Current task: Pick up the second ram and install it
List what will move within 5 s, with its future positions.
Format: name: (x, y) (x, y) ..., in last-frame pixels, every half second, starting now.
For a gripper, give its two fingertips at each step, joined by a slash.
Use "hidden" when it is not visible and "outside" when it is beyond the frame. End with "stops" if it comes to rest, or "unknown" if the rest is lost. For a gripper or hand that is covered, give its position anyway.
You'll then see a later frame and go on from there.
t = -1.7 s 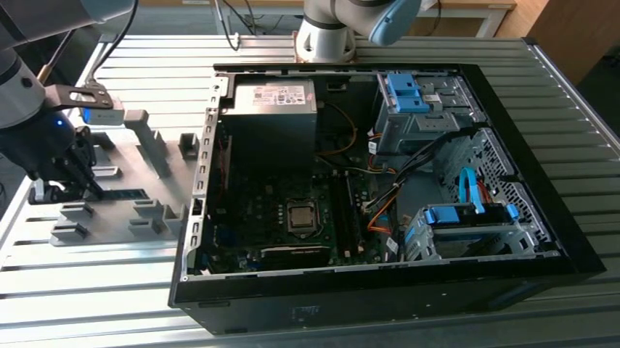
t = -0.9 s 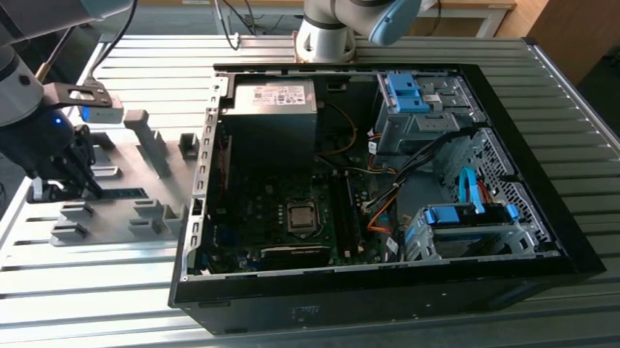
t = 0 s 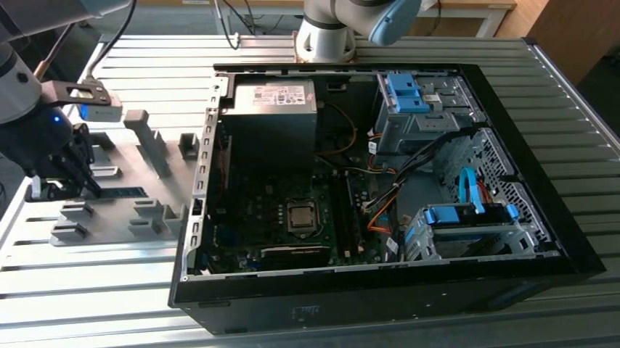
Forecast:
green RAM stick: (98, 194) (97, 193) (97, 192) (96, 192) (95, 190) (94, 189) (93, 188) (92, 187) stops
gripper: (96, 195)/(95, 197) (95, 194)/(94, 196) (94, 193)/(93, 196) (94, 193)/(93, 195) (93, 192)/(92, 194) (92, 191)/(91, 193) (91, 190)/(90, 192) (90, 189)/(89, 191) stops

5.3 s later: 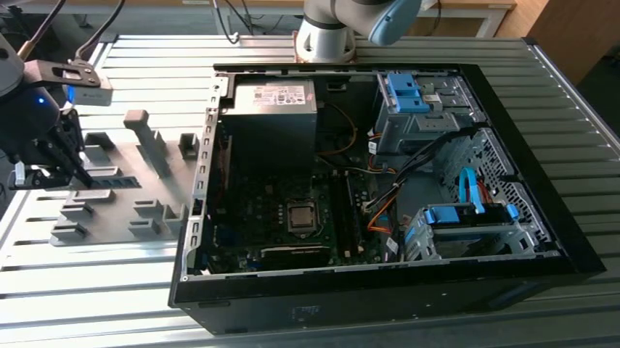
green RAM stick: (89, 184) (88, 182) (87, 181) (85, 180) (84, 178) (83, 177) (82, 176) (81, 174) (79, 172) (77, 170) (75, 168)
gripper: (86, 185)/(85, 187) (85, 184)/(84, 186) (84, 183)/(83, 185) (83, 182)/(82, 184) (82, 180)/(81, 183) (81, 179)/(79, 181) (79, 178)/(78, 180) (78, 176)/(77, 179) (76, 174)/(75, 177) (74, 173)/(73, 175) (72, 171)/(71, 173)

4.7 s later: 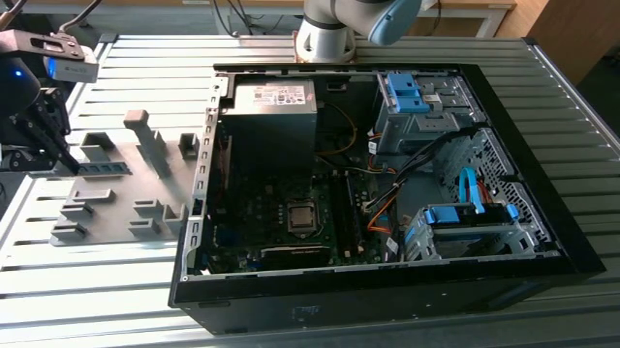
green RAM stick: (77, 169) (74, 168) (73, 166) (71, 163) (69, 161) (67, 159) (65, 157) (63, 155) (60, 154) (58, 152) (56, 150)
gripper: (74, 172)/(72, 174) (72, 170)/(71, 172) (70, 168)/(69, 170) (68, 166)/(67, 168) (66, 164)/(65, 166) (64, 161)/(62, 164) (62, 160)/(61, 162) (61, 159)/(60, 162) (59, 157)/(58, 160) (57, 155)/(56, 158) (54, 152)/(53, 155)

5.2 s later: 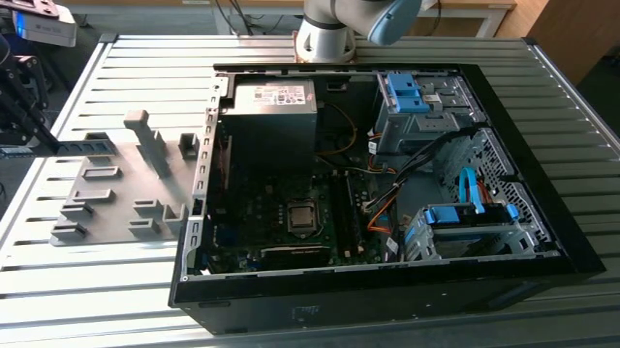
green RAM stick: (55, 149) (52, 146) (50, 144) (47, 142) (44, 139) (41, 136) (39, 133) (36, 131) (34, 128) (33, 126) (31, 124)
gripper: (53, 151)/(52, 154) (51, 149)/(49, 151) (48, 146)/(47, 149) (46, 143)/(44, 146) (43, 141)/(42, 143) (40, 138)/(39, 141) (37, 135)/(36, 138) (34, 132)/(33, 135) (32, 129)/(30, 132) stops

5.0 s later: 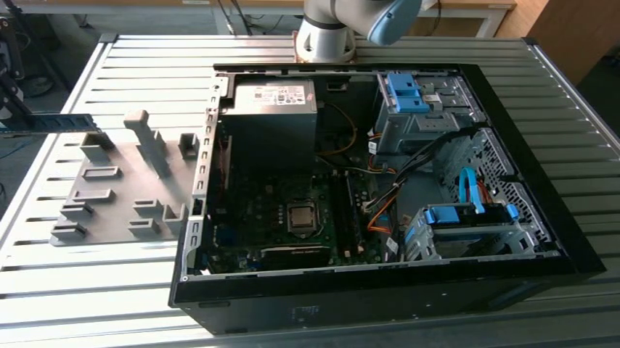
green RAM stick: (31, 124) (31, 124) (33, 124) (37, 124) (41, 124) (45, 124) (49, 124) (54, 123) (59, 123) (63, 123) (67, 123)
gripper: (29, 126)/(27, 129) (29, 126)/(27, 129) (31, 126)/(29, 129) (35, 126)/(33, 129) (40, 126)/(38, 129) (44, 126)/(42, 129) (48, 126)/(47, 129) (52, 126)/(51, 129) (57, 126)/(56, 129) (62, 126)/(60, 128) (66, 126)/(65, 128)

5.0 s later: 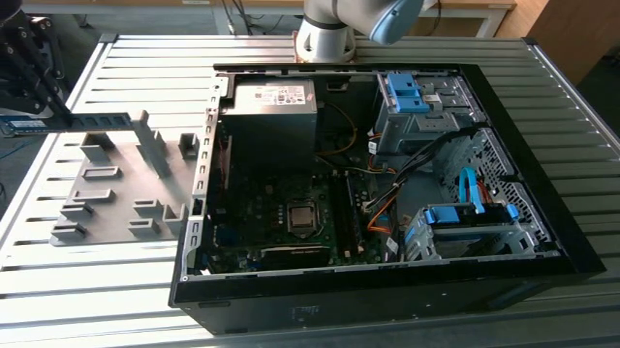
green RAM stick: (67, 123) (72, 123) (76, 123) (81, 122) (86, 122) (90, 122) (95, 122) (100, 122) (106, 122) (114, 122) (122, 121)
gripper: (66, 126)/(65, 128) (71, 126)/(70, 128) (76, 126)/(74, 128) (80, 125)/(79, 128) (85, 125)/(84, 128) (90, 125)/(89, 128) (94, 125)/(93, 128) (98, 125)/(96, 128) (104, 125)/(103, 128) (112, 125)/(111, 127) (121, 125)/(119, 127)

